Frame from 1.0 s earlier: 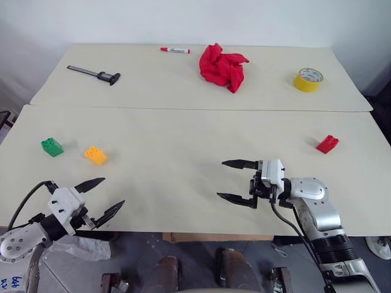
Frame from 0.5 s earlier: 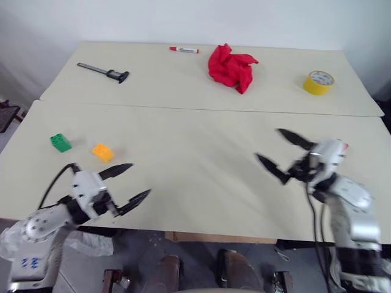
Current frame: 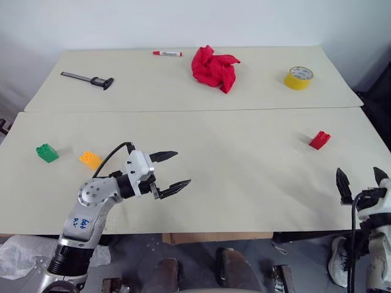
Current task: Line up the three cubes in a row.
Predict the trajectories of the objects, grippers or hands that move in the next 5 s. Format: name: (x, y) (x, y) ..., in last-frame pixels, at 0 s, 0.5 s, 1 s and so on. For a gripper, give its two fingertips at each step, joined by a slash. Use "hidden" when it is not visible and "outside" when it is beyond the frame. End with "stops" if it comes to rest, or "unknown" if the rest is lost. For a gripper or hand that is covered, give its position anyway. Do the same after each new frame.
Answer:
red cube: (320, 140) (323, 142) (324, 140) (316, 126) (208, 175) stops
green cube: (47, 153) (50, 151) (48, 151) (45, 153) (45, 151) (46, 151) (46, 151) (47, 150) (47, 150) (52, 147) (72, 137)
left gripper: (178, 153)/(191, 179) (183, 163)/(195, 192) (181, 163)/(193, 192) (177, 160)/(189, 189) (136, 172)/(153, 195) (125, 171)/(145, 193) (74, 193)/(102, 202) (11, 215)/(47, 205) (12, 177)/(46, 163) (24, 153)/(53, 139) (50, 138)/(73, 136)
right gripper: (374, 167)/(338, 168) (354, 118)/(324, 117) (336, 136)/(312, 138) (326, 125)/(310, 129) (205, 166)/(206, 181) (204, 164)/(204, 184) (211, 154)/(211, 185) (219, 151)/(218, 184) (215, 154)/(215, 187) (214, 153)/(213, 187) (222, 151)/(219, 185)

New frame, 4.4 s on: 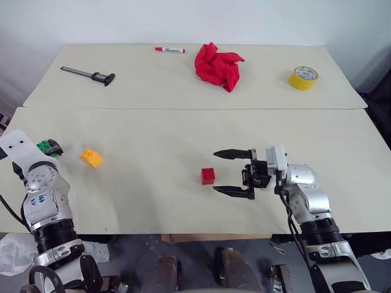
green cube: (48, 149) (68, 139) (88, 130) (148, 166) (170, 174) (172, 175) (171, 175) (169, 175) (167, 176) (171, 175) (171, 175)
yellow cube: (92, 158) (92, 158) (93, 157) hidden hidden hidden (89, 159) (87, 160) (85, 161) (99, 157) (126, 167)
left gripper: (18, 156)/(50, 140) (45, 141)/(69, 136) (71, 126)/(88, 133) (142, 157)/(145, 172) (169, 166)/(169, 179) (126, 169)/(137, 180) (47, 173)/(77, 181) (51, 162)/(79, 171) (74, 148)/(97, 157) (97, 151)/(111, 161) (127, 162)/(133, 176)
right gripper: (213, 154)/(212, 187) (220, 151)/(218, 185) (228, 149)/(224, 183) (240, 151)/(236, 183) (246, 156)/(239, 188) (235, 155)/(231, 188) (216, 150)/(216, 187) (213, 149)/(213, 187) (213, 149)/(214, 186) (219, 149)/(218, 186) (226, 150)/(224, 186)

